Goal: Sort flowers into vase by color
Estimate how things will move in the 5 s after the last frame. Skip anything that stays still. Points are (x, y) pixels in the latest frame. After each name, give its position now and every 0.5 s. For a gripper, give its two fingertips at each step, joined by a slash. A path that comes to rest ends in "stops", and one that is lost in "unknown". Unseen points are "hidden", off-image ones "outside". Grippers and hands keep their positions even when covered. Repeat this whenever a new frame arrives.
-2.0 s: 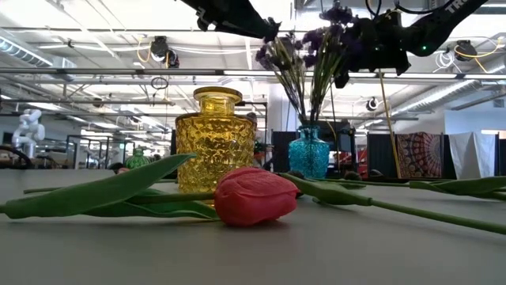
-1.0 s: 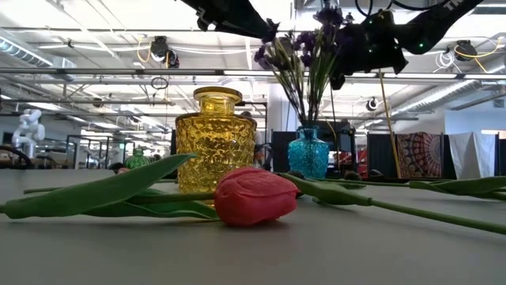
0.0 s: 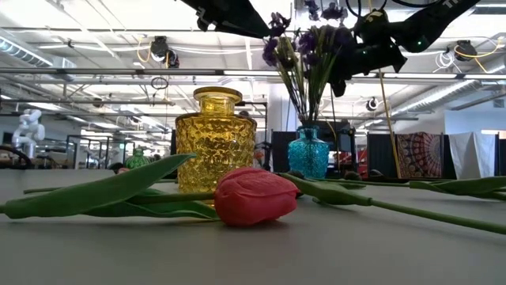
robot's right gripper: (304, 74)/(304, 74) (304, 73)/(304, 75) (305, 70)/(305, 78) (314, 68)/(315, 79) (334, 46)/(334, 57) (355, 42)/(356, 53) (378, 42)/(376, 57) (390, 21)/(381, 42) (399, 9)/(387, 36) (409, 32)/(397, 60) (431, 72)/(423, 95)

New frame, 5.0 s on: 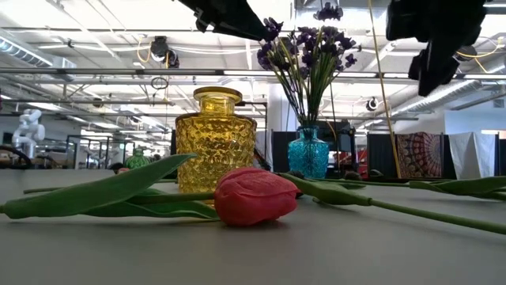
dark green tulip: (457, 187) (457, 187) (457, 187) (457, 187) (457, 187) (457, 188) (460, 189) (462, 190) (463, 190) (448, 177) (398, 114)
robot's left gripper: (262, 36)/(266, 35) (262, 36)/(266, 34) (262, 36)/(266, 34) (262, 36)/(266, 34) (264, 35)/(268, 33) (265, 35)/(269, 32) (265, 35)/(269, 32) (265, 35)/(269, 32) (265, 35)/(269, 32) (267, 34)/(270, 33) (258, 28)/(258, 26)
robot's right gripper: (431, 72)/(423, 95) (444, 108)/(435, 123) (453, 150)/(443, 154) (442, 169)/(431, 165) (441, 169)/(431, 165) (456, 188)/(444, 182) (470, 199)/(456, 194) (468, 197)/(467, 197) (470, 197)/(470, 197) (462, 184)/(462, 184) (392, 121)/(392, 121)

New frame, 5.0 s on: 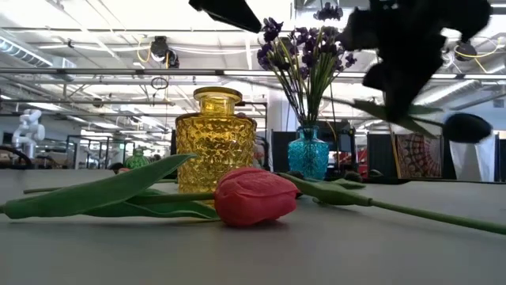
dark green tulip: (398, 114) (345, 99) (322, 100) (302, 102) (291, 97) (286, 86) (281, 78) (281, 79) (280, 81) (270, 80) (255, 44)
robot's left gripper: (258, 28)/(258, 26) (243, 1)/outside (233, 50)/(231, 47) (241, 64)/(239, 60) (241, 64)/(240, 59) (240, 63)/(241, 58) (240, 60)/(240, 58) (235, 61)/(235, 61) (234, 65)/(234, 65) (229, 70)/(229, 70) (211, 16)/(211, 16)
robot's right gripper: (392, 121)/(392, 121) (350, 107)/(350, 107) (324, 102)/(324, 102) (309, 118)/(309, 118) (302, 111)/(302, 111) (293, 90)/(293, 90) (293, 89)/(293, 89) (292, 89)/(292, 89) (296, 89)/(291, 90) (292, 68)/(286, 71) outside

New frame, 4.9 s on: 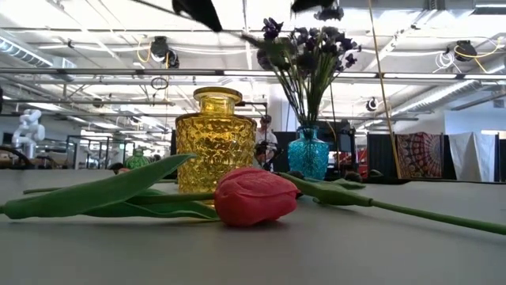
dark green tulip: (255, 44) hidden hidden (57, 3) (97, 16) (133, 25) (162, 29) (188, 30) (202, 30) (214, 29) (219, 28)
robot's left gripper: (218, 29)/(218, 29) outside outside outside outside outside outside outside outside outside outside
robot's right gripper: (300, 5)/(294, 13) outside outside outside outside outside outside outside outside outside outside

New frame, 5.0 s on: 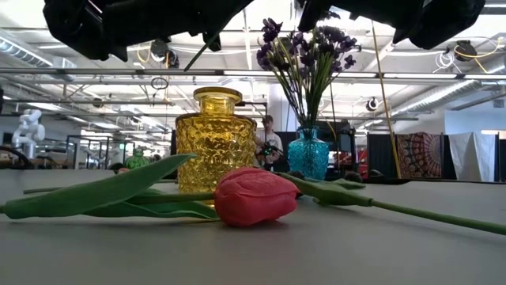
dark green tulip: (219, 28) (232, 23) (249, 27) (259, 40) (260, 40) (260, 37) stops
robot's left gripper: outside outside (258, 47)/(256, 37) (256, 42)/(254, 32) (257, 45)/(255, 34) (258, 48)/(257, 38) (266, 28)/(266, 17) (270, 41)/(270, 32) (267, 52)/(267, 46) (265, 55)/(265, 55) (265, 56)/(265, 55)
robot's right gripper: outside outside outside (259, 15)/(259, 15) (258, 18)/(258, 18) (258, 18)/(258, 18) (258, 15)/(258, 15) (258, 17)/(258, 17) (258, 18)/(258, 18) (258, 20)/(258, 20) (258, 17)/(258, 26)

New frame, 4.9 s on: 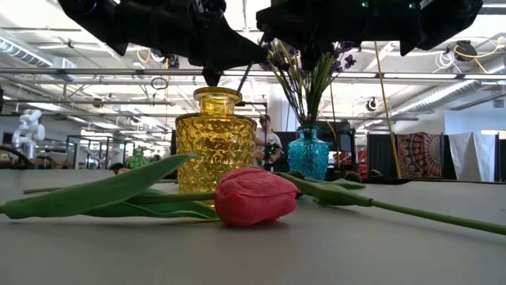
dark green tulip: (261, 36) (264, 32) (260, 29) (226, 31) (192, 34) (165, 35) (153, 32) (154, 38) (162, 52) (168, 69) (163, 73)
robot's left gripper: (265, 56)/(265, 55) (265, 55)/(265, 55) (265, 54)/(265, 53) (240, 39)/(240, 39) (203, 24)/(203, 23) (177, 19)/(177, 19) (158, 29)/(158, 29) (151, 42)/(151, 42) (164, 65)/(164, 65) (170, 84)/(170, 84) (164, 93)/(164, 92)
robot's right gripper: (258, 17)/(258, 24) (259, 20)/(260, 34) (303, 9)/(299, 24) (320, 9)/(316, 24) outside/(331, 12) stops

